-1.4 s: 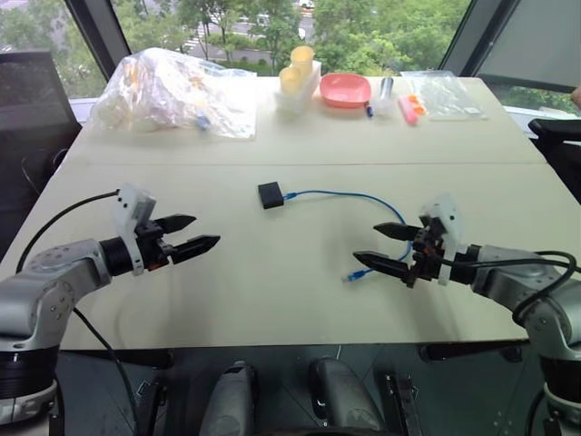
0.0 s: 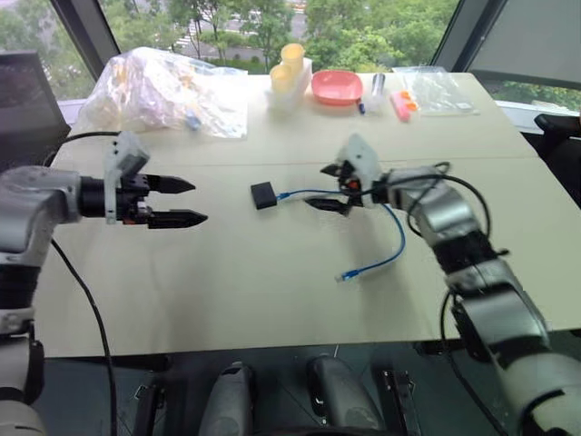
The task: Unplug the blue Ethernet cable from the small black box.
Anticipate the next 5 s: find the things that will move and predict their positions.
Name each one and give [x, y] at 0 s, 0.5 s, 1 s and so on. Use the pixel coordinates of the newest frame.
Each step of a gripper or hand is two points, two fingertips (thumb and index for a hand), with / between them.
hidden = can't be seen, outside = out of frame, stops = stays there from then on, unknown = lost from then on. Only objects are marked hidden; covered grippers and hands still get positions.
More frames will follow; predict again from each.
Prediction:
small black box: [263, 195] [261, 194] [260, 195] [250, 197] [246, 196] [243, 196] [260, 184] [270, 174] [268, 171] [269, 166] [269, 166]
blue Ethernet cable: [358, 227] [356, 225] [356, 225] [346, 226] [343, 227] [340, 228] [350, 226] [358, 224] stops
left gripper: [195, 187]/[208, 217] [183, 194]/[201, 219] [181, 197]/[201, 220] [183, 203]/[203, 225] [178, 207]/[200, 229] [173, 211]/[197, 234] [189, 172]/[209, 192] [237, 150]/[252, 169] [262, 153]/[274, 171] [264, 148]/[276, 165] [269, 157]/[275, 164]
right gripper: [320, 171]/[304, 201] [296, 183]/[282, 211] [288, 201]/[285, 204] [277, 204]/[274, 207] [271, 207]/[268, 210] [266, 209]/[263, 212] [284, 192]/[281, 196] [297, 177]/[294, 181] [297, 173]/[293, 177] stops
human hand on the left: outside outside [579, 183]/[570, 190] [566, 177]/[557, 186] [563, 175]/[554, 184] [559, 173]/[550, 182] [564, 174]/[555, 183] [576, 179]/[566, 188] [579, 181]/[571, 190] stops
human hand on the right: outside outside [565, 192]/[571, 202] [550, 186]/[557, 196] [546, 184]/[553, 194] [541, 182]/[549, 192] [547, 184]/[554, 194] [559, 188]/[566, 198] [563, 190]/[570, 200] stops

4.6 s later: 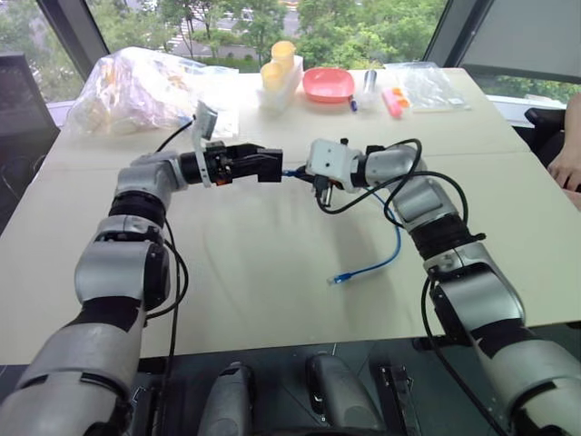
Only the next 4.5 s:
small black box: [270, 165] [269, 166] [252, 170] [256, 162] [259, 160] [262, 157] [262, 159] [261, 160] [248, 153] [266, 173]
blue Ethernet cable: [358, 222] [358, 221] [347, 221] [350, 218] [352, 219] [353, 221] [353, 221] [352, 223] [378, 221] [379, 232]
left gripper: [264, 147]/[276, 164] [270, 160]/[274, 164] [254, 163]/[258, 166] [257, 155]/[262, 159] [261, 153]/[266, 157] [265, 151]/[270, 154] [265, 151]/[269, 155] [263, 153]/[268, 157] [250, 146]/[255, 149] [268, 168]/[273, 172]
right gripper: [297, 171]/[293, 174] [296, 169]/[293, 173] [320, 156]/[311, 183] [304, 154]/[295, 174] [295, 156]/[287, 174] [287, 159]/[280, 174] [285, 160]/[279, 173] [281, 164]/[277, 170] [322, 167]/[319, 170] [353, 183]/[330, 198]

